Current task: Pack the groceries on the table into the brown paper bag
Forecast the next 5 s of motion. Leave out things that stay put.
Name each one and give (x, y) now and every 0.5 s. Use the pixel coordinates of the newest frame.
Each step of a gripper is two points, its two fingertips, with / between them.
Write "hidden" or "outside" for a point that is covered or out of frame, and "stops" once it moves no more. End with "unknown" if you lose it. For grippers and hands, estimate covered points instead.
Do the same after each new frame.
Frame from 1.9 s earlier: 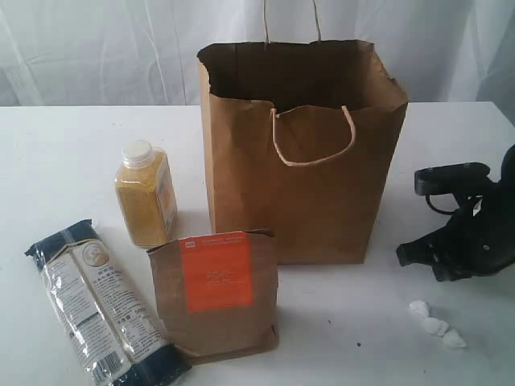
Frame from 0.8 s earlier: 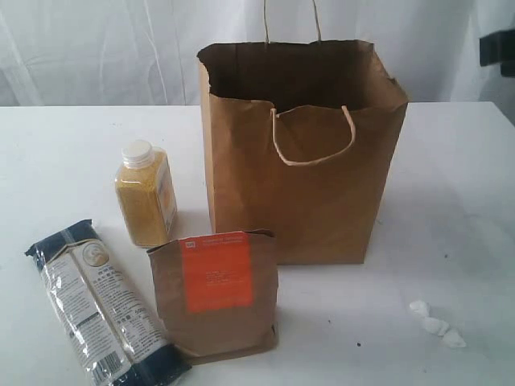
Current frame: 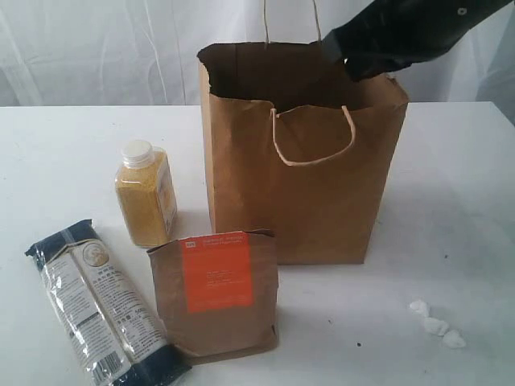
small white garlic clove: (419, 308) (419, 308) (419, 308) (419, 308) (419, 308) hidden hidden hidden hidden (411, 32) hidden
robot's right gripper: (349, 74)/(357, 71) (345, 65)/(391, 48) outside (505, 302)/outside (408, 302)/(446, 280) (401, 313)/(437, 295) (401, 319)/(431, 306) (404, 309)/(410, 307) (419, 257)/(426, 255) (460, 59)/(468, 57) (337, 73)/(358, 67)

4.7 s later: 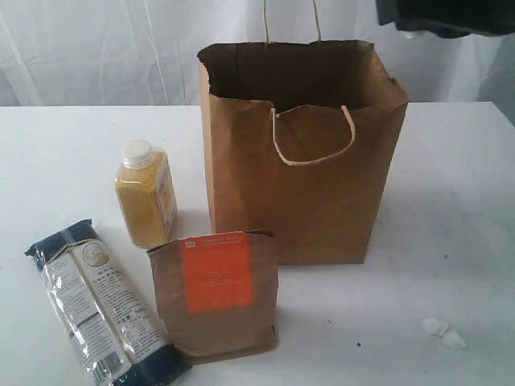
robot's right gripper: (391, 19)/(398, 17) (329, 61)/(371, 48) (467, 99)/outside (468, 301)/(511, 272) (413, 337)/(448, 315) (409, 337)/(445, 320) (417, 327)/(423, 325) (438, 253)/(444, 251) (460, 65)/(467, 63) (374, 59)/(380, 57) (338, 97)/(372, 84)

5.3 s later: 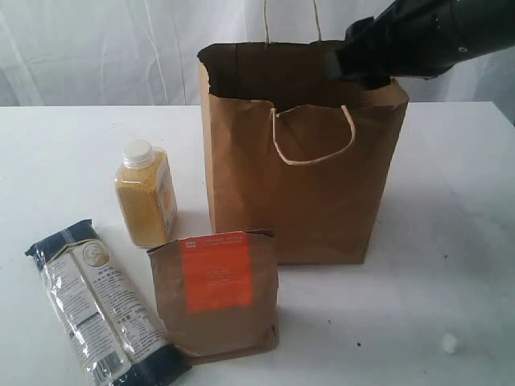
robot's right gripper: (339, 65)/(387, 49) (425, 26)/(484, 5) outside (502, 323)/outside (458, 310)/(512, 298) (440, 322)/(491, 321) (421, 340)/(469, 339) (417, 352)/(463, 351) (427, 338)/(438, 338) (439, 218)/(449, 218) (412, 36)/(421, 35)

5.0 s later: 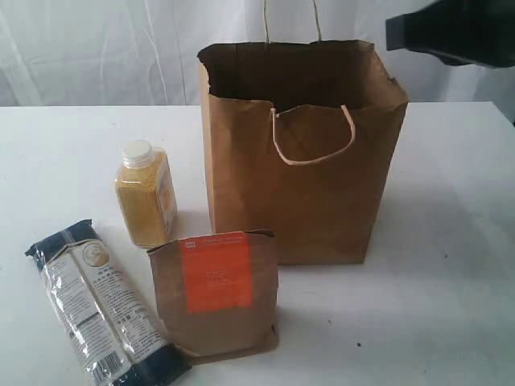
robot's right gripper: (412, 36)/(421, 35) (367, 59)/(376, 57) (339, 78)/(346, 76) (318, 87)/(360, 77) outside (502, 22)/(502, 22) (457, 177)/(457, 177) (469, 265)/(469, 265) (506, 297)/(506, 297) outside outside

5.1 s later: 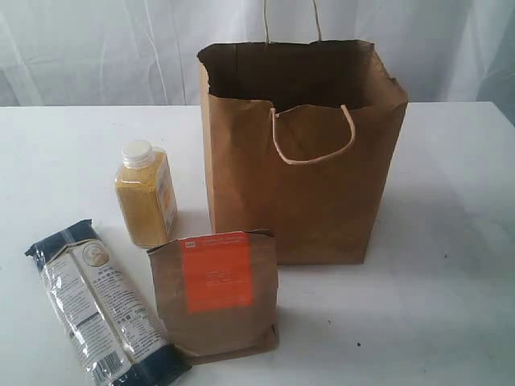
robot's left gripper: outside outside outside outside outside outside/(18, 20) (53, 94)/(100, 89) (75, 109)/(133, 106) (101, 98)/(164, 93) (110, 132)/(172, 131) (111, 152)/(167, 150)

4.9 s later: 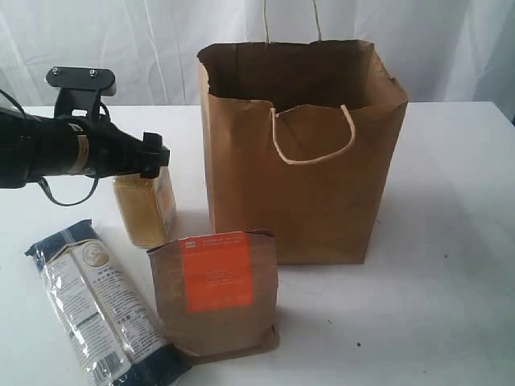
bottle of yellow grain: (144, 195) (136, 195) (124, 76) (140, 1) (238, 8) (269, 50) (253, 80) (242, 88) (239, 89) (237, 87) (226, 84)
robot's left gripper: (109, 151)/(170, 149) (119, 156)/(161, 155) (77, 11)/(129, 7) outside outside outside (244, 28)/(291, 47) (229, 40)/(276, 61) (238, 55)/(293, 77) (241, 17)/(304, 33) outside

